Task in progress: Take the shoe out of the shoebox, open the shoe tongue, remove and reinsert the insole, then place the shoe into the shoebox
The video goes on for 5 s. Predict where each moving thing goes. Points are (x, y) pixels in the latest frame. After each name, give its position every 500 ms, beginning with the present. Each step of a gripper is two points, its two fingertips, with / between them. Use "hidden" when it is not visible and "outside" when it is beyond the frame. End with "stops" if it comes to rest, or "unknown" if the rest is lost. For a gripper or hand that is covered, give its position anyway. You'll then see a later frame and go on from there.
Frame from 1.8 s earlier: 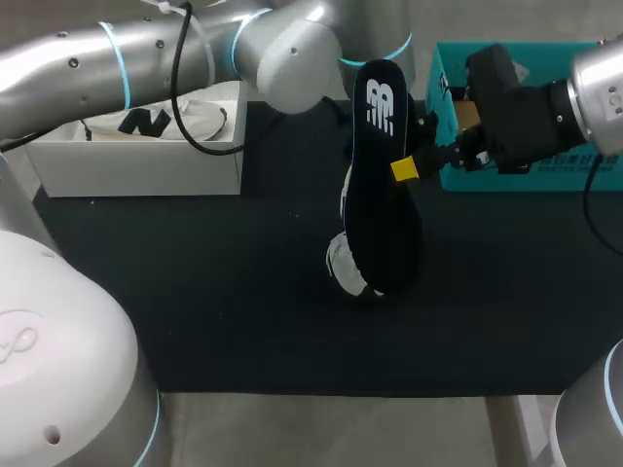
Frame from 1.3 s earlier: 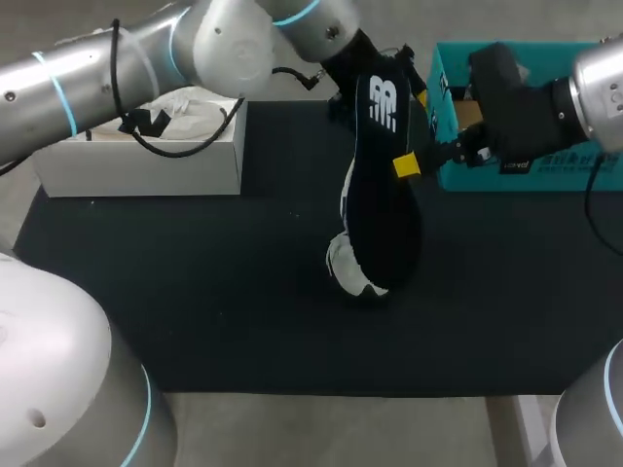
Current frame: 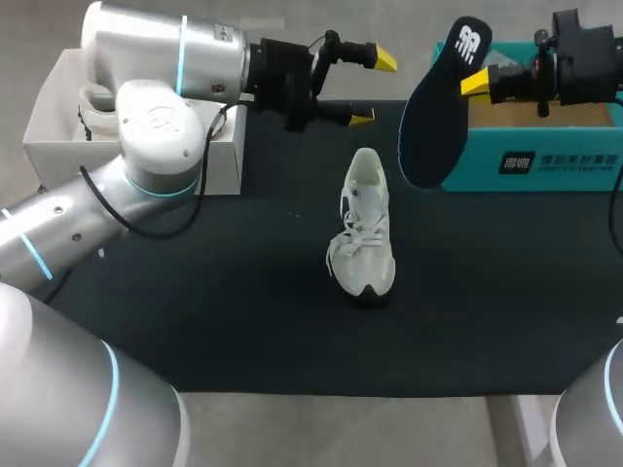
black and blue insole: (442, 107) (426, 106) (413, 107) (404, 104) (393, 100) (385, 96) (380, 85) (375, 74) (372, 67) (368, 56) (363, 59)
robot's left gripper: (394, 70)/(375, 113) (405, 84)/(386, 123) (410, 102)/(404, 118) (408, 111)/(408, 113) (391, 101)/(390, 103) (383, 96)/(382, 98) (381, 90)/(381, 92) (366, 70)/(366, 73) (367, 52)/(367, 54) (365, 52)/(365, 54) (361, 46)/(361, 47)
robot's right gripper: (461, 91)/(461, 92) (443, 91)/(443, 92) (424, 88)/(425, 89) (421, 74)/(423, 80) (434, 63)/(434, 91) (440, 77)/(439, 103) (443, 81)/(441, 115) stops

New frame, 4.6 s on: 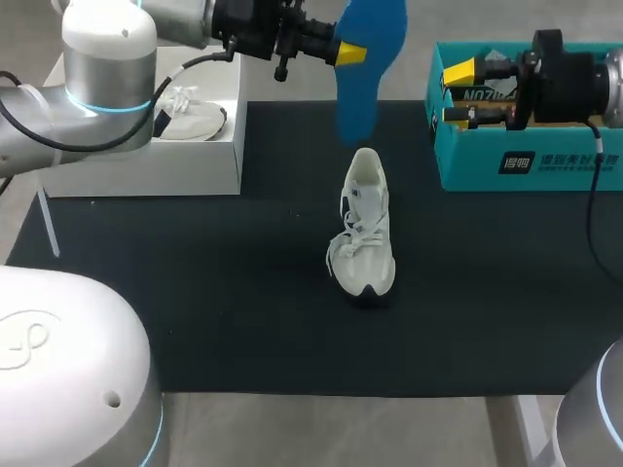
black and blue insole: (368, 55) (361, 59) (361, 62) (362, 71) (362, 80) (363, 86) (379, 98) (390, 103) (399, 105) (401, 112) (403, 118)
robot's left gripper: (365, 51)/(365, 52) (360, 45)/(360, 46) (359, 44)/(359, 43) (359, 46)/(359, 45) (359, 56)/(359, 54) (360, 62)/(360, 60) (377, 71)/(377, 69) (390, 79)/(389, 77) (397, 75)/(396, 73) (390, 91)/(388, 69) (363, 104)/(366, 61)
robot's right gripper: (444, 80)/(442, 114) (444, 80)/(442, 114) (444, 80)/(442, 114) (444, 80)/(442, 114) (444, 80)/(442, 114) (444, 80)/(442, 114) (423, 77)/(424, 103) (407, 78)/(407, 89) (403, 83)/(404, 85) (408, 87)/(408, 90) (409, 101)/(409, 104)

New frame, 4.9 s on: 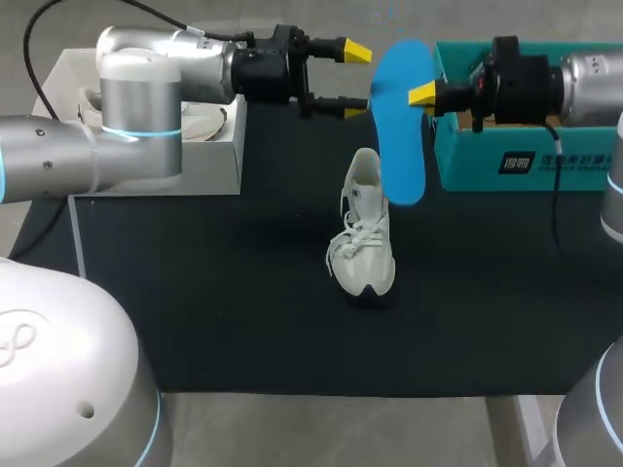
robot's left gripper: (369, 103)/(370, 60) (347, 108)/(351, 65) (344, 107)/(347, 63) (343, 107)/(346, 64) (338, 110)/(345, 68) (335, 106)/(351, 63) (334, 106)/(352, 63) (335, 107)/(351, 64) (337, 107)/(353, 66) (333, 107)/(359, 67) (335, 104)/(364, 64)

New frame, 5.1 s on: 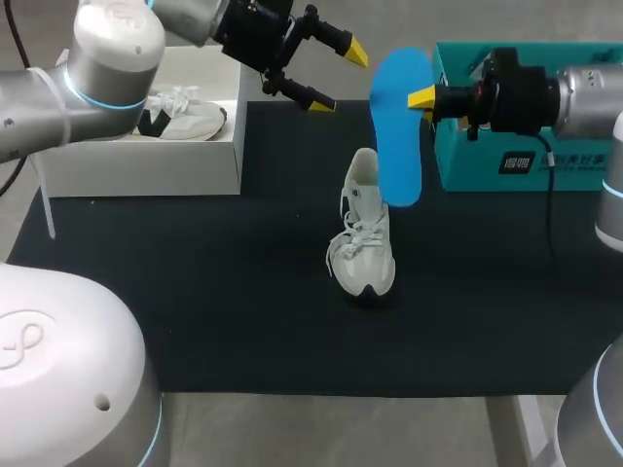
black and blue insole: (401, 122) (405, 116) (407, 115) (400, 113) (395, 115) (392, 117) (387, 122) (387, 124) (387, 123) (384, 122) (382, 122)
robot's left gripper: (336, 104)/(365, 65) (338, 103)/(365, 64) (340, 102)/(367, 62) (349, 98)/(368, 57) (373, 96)/(379, 69) (377, 91)/(378, 84) (374, 91)/(374, 90) (377, 98)/(377, 96) (373, 94)/(373, 93) stops
robot's right gripper: (408, 103)/(408, 105) (412, 98)/(412, 100) (415, 97)/(415, 99) (413, 90)/(412, 93) (401, 99)/(401, 101) (398, 94)/(398, 96) (410, 87)/(409, 104) (416, 68)/(432, 96) (407, 40)/(437, 71) (385, 34)/(434, 62) (371, 48)/(431, 56)

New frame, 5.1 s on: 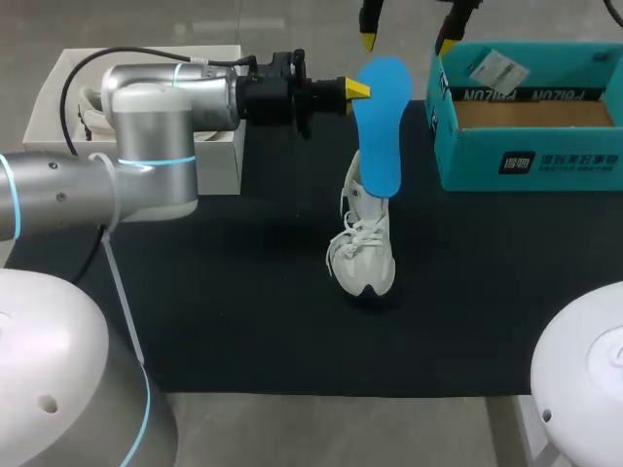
black and blue insole: (382, 123) (380, 123) (380, 125) (377, 123) (375, 122) (373, 121) (368, 121) stops
robot's left gripper: (369, 96)/(369, 95) (367, 96)/(367, 94) (368, 98)/(368, 97) (368, 99)/(368, 98) (370, 97)/(370, 96) (359, 94)/(359, 93) (353, 94)/(353, 93) stops
robot's right gripper: (370, 50)/(431, 54) (366, 50)/(428, 47) (366, 53)/(428, 54) (368, 53)/(429, 55) (366, 48)/(427, 53) (393, 49)/(448, 63) (410, 55)/(457, 78) (415, 61)/(452, 88) (434, 69)/(447, 104) (432, 72)/(423, 112) (422, 77)/(421, 117)

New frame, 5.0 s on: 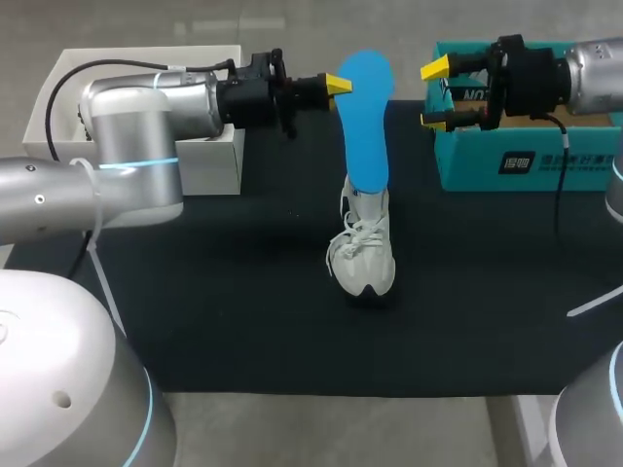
black and blue insole: (365, 117) (363, 114) (361, 110) (362, 104) (356, 65) (357, 61) (354, 61) (354, 64) (357, 66) (365, 75) (381, 78)
robot's left gripper: (351, 90)/(351, 89) (349, 89)/(348, 88) (351, 84)/(351, 83) (349, 80)/(349, 80) (340, 49)/(339, 49) (343, 55)/(343, 56) (338, 59)/(337, 60) (338, 63)/(338, 65) (342, 74)/(342, 76) (352, 87)/(352, 89) (368, 87)/(368, 89)
robot's right gripper: (422, 77)/(421, 117) (421, 74)/(421, 115) (421, 74)/(421, 115) (421, 74)/(421, 114) (421, 73)/(421, 114) (421, 74)/(421, 115) (421, 74)/(421, 115) (421, 74)/(421, 114) (428, 61)/(429, 104) (429, 51)/(430, 94) (404, 57)/(406, 88)

